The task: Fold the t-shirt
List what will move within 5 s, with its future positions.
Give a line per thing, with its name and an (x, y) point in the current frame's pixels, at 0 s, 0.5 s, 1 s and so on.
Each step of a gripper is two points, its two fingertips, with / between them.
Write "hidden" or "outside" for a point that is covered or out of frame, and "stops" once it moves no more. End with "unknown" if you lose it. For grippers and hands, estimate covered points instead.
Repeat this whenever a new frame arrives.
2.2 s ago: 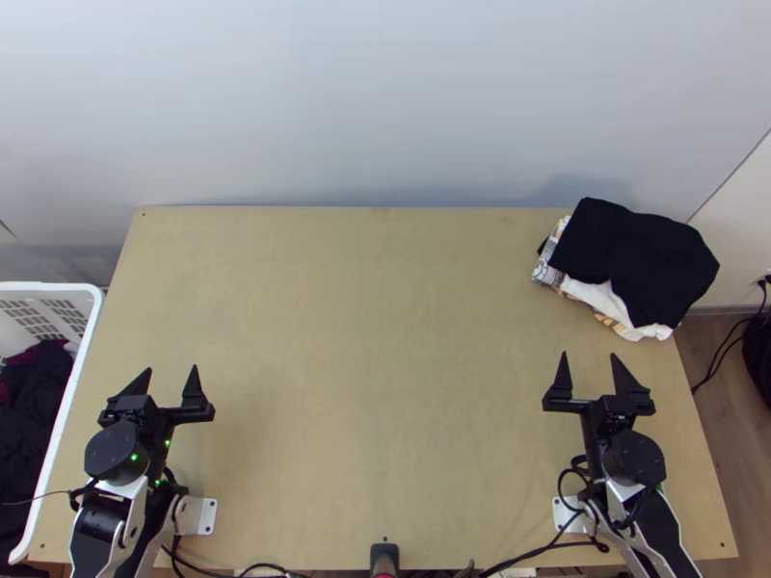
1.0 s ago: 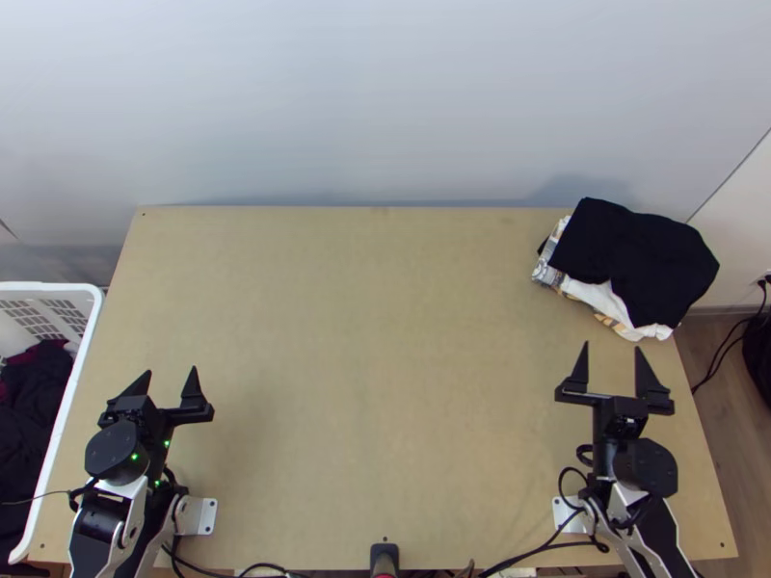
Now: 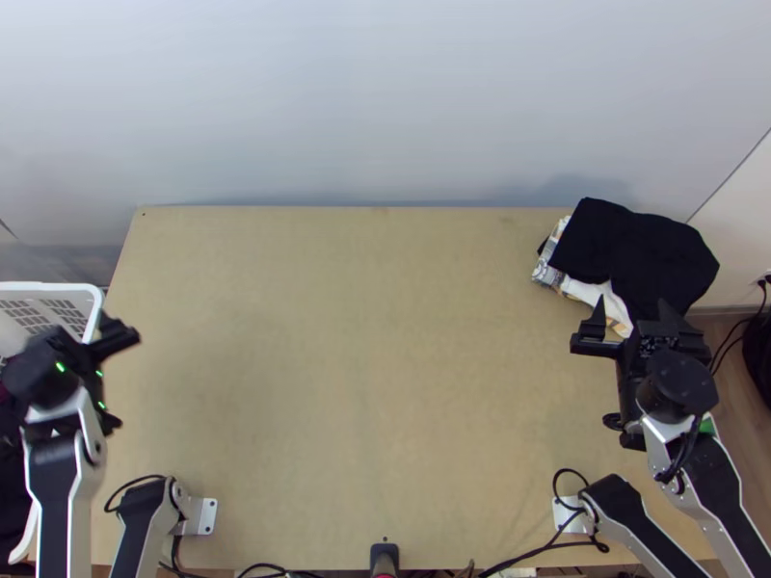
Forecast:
black printed t-shirt: (24, 433) (24, 433) (24, 433) (24, 433) (24, 433) (24, 431) (26, 386) (54, 303) (166, 267) (244, 295) (321, 323)
robot's left gripper: (59, 329)/(111, 309) outside/(35, 322) outside/(8, 368) (11, 430)/(32, 396) (26, 438)/(36, 421) (7, 416)/(7, 416) outside outside (206, 172)/(206, 172) (413, 250)/(413, 250) (495, 294)/(519, 307)
robot's right gripper: (599, 292)/(662, 297) (603, 298)/(666, 305) (607, 307)/(669, 315) (610, 321)/(671, 326) (607, 326)/(668, 330) (605, 325)/(665, 329) (615, 316)/(678, 323) (639, 296)/(708, 305) (660, 278)/(734, 290) (677, 272)/(751, 288) (701, 282)/outside

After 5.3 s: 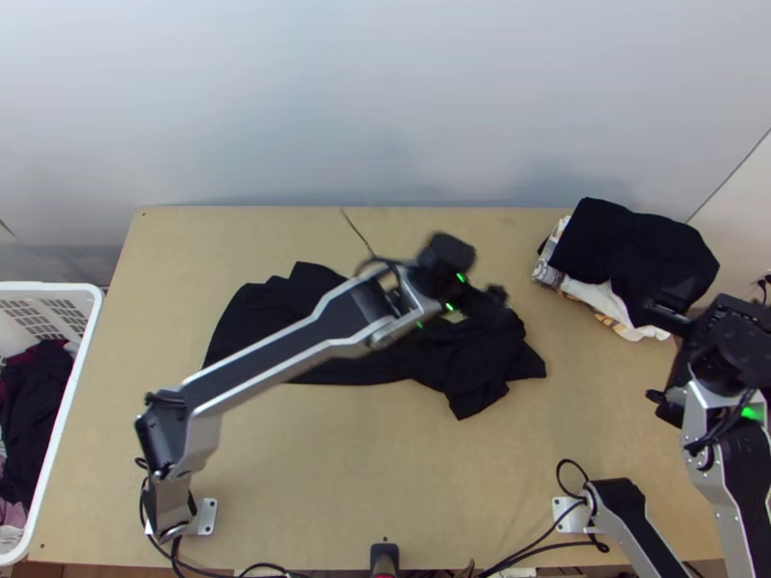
black printed t-shirt: (367, 340) (367, 340) (367, 340) (367, 340) (367, 340) (367, 340) (367, 340) (367, 340) (367, 340) (369, 330) (373, 307)
robot's left gripper: (467, 269)/(511, 291) (361, 241)/(406, 252) (253, 261)/(297, 259) (209, 294)/(249, 284) (210, 295)/(249, 285) (229, 289)/(263, 281) (239, 295)/(260, 290) (247, 284)/(247, 284) (248, 282)/(248, 282) (247, 284)/(247, 284) (221, 241)/(221, 241)
robot's right gripper: (690, 273)/(758, 298) (605, 277)/(668, 282) (521, 299)/(574, 294) (469, 310)/(515, 302) (430, 342)/(472, 332) (427, 341)/(469, 331) (428, 337)/(471, 328) (421, 355)/(463, 343) (413, 363)/(447, 351) (438, 341)/(440, 341) (475, 275)/(475, 275)

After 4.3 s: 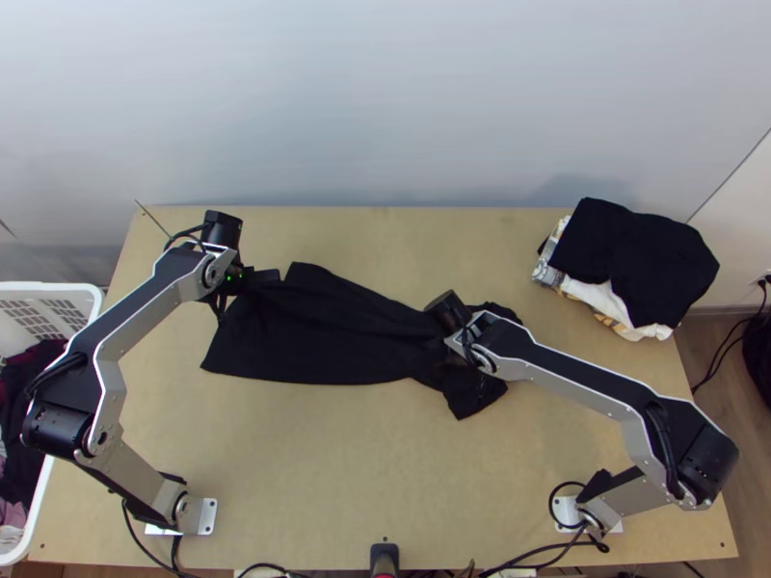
black printed t-shirt: (367, 340) (372, 316) (365, 254) (362, 205) (382, 233) (414, 314) (404, 314) (406, 300) (412, 302) (418, 304) (422, 305)
robot's left gripper: (248, 284)/(248, 284) (234, 264)/(234, 264) (186, 182)/(186, 182) (89, 64)/(89, 64) (81, 117)/(81, 117) (203, 248)/(203, 248) (217, 263)/(217, 263) (230, 249)/(230, 249) (220, 240)/(245, 232) (231, 256)/(267, 248) (249, 278)/(284, 273)
robot's right gripper: (430, 348)/(439, 345) (456, 306)/(456, 306) (506, 224)/(506, 224) (600, 132)/(600, 132) (677, 172)/(677, 172) (587, 272)/(587, 272) (535, 255)/(535, 255) (515, 220)/(515, 220) (494, 221)/(513, 227) (480, 211)/(516, 226) (504, 222)/(544, 238)

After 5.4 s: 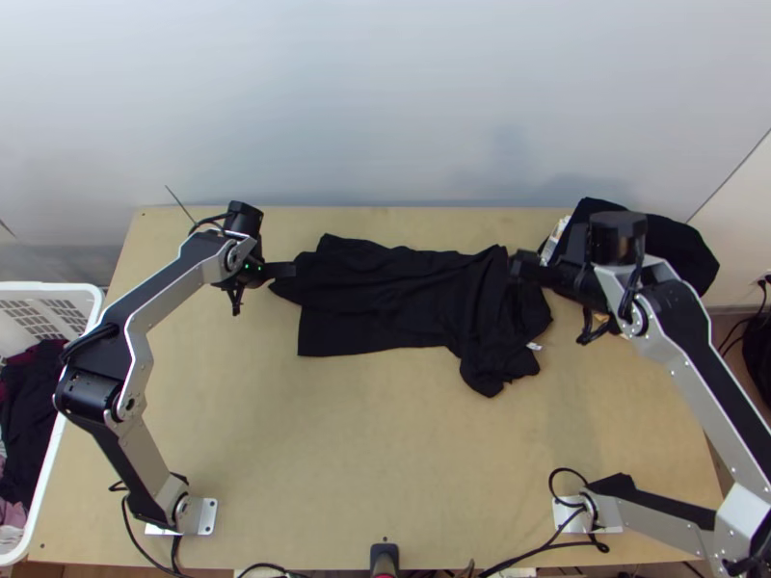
black printed t-shirt: (422, 305) (422, 305) (422, 305) (422, 305) (422, 305) (422, 305) (421, 304) (416, 300) (412, 246) (408, 192) (404, 138)
robot's left gripper: (252, 284)/(287, 282) (258, 281)/(290, 281) (263, 287)/(290, 287) (281, 290)/(281, 290) (281, 267)/(281, 267) (277, 261)/(277, 261) (275, 266)/(275, 266) (258, 246)/(258, 246) (191, 158)/(191, 158) (65, 39)/(65, 39) outside
robot's right gripper: (505, 256)/(550, 264) (506, 280)/(552, 285) (509, 284)/(555, 289) (499, 312)/(544, 313) (474, 365)/(513, 365) (472, 360)/(506, 362) (484, 339)/(489, 340) (499, 309)/(499, 309) (567, 212)/(568, 212) (666, 103)/(666, 103) outside

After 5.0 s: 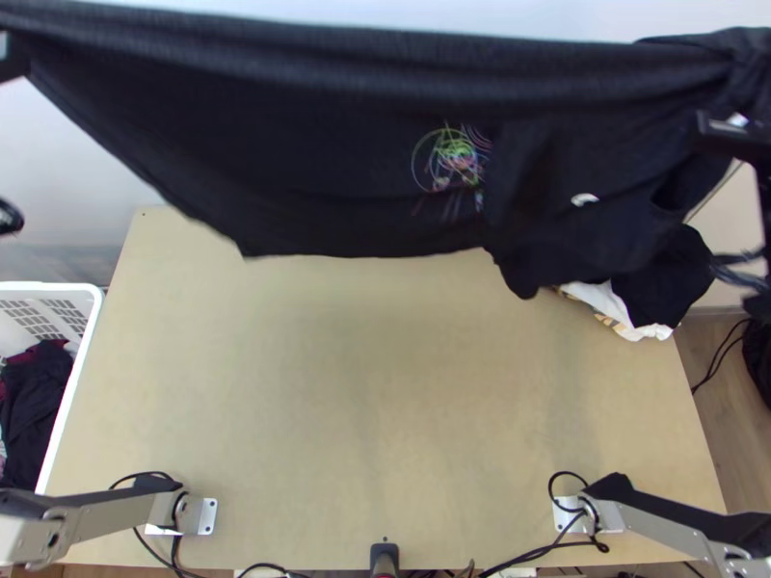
black printed t-shirt: (404, 138) (385, 234) (365, 356) (356, 378) (367, 349) (371, 331) stops
robot's left gripper: outside outside outside (144, 244)/(144, 244) (198, 205)/(198, 205) (214, 201)/(214, 201) (224, 204)/(224, 204) (231, 200)/(231, 200) (229, 203)/(229, 203) stops
robot's right gripper: outside outside (674, 299)/(675, 299) (568, 302)/(568, 302) (536, 252)/(536, 252) (517, 217)/(517, 217) (502, 209)/(527, 216) (495, 237)/(530, 249) (483, 311)/(516, 322) (471, 338)/(502, 347) (473, 327)/(489, 332)

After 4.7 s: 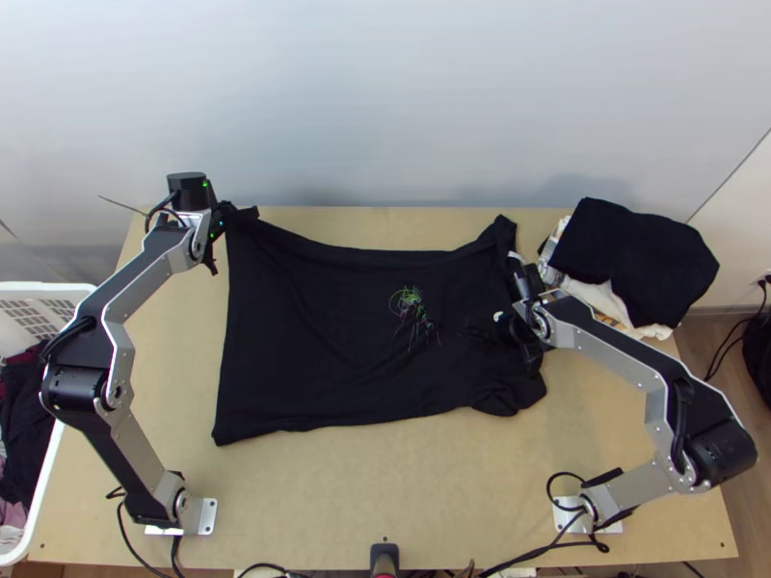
black printed t-shirt: (371, 328) (371, 327) (370, 326) (370, 326) (370, 326) (370, 326) (370, 326) (369, 325) (366, 317) (366, 303) (365, 289)
robot's left gripper: (228, 207)/(228, 207) (225, 208)/(225, 208) (225, 209)/(225, 209) (225, 208)/(225, 208) (225, 208)/(225, 208) (225, 208)/(225, 208) (222, 208)/(222, 208) (220, 206)/(220, 206) (212, 186)/(212, 186) (209, 182)/(209, 182) (201, 156)/(201, 156)
robot's right gripper: (468, 335)/(499, 344) (479, 324)/(482, 324) (481, 313)/(497, 318) (487, 312)/(489, 312) (485, 316)/(495, 319) (482, 318)/(500, 323) (481, 318)/(482, 318) (484, 296)/(484, 296) (498, 221)/(498, 221) (516, 164)/(516, 164) (531, 146)/(531, 146)

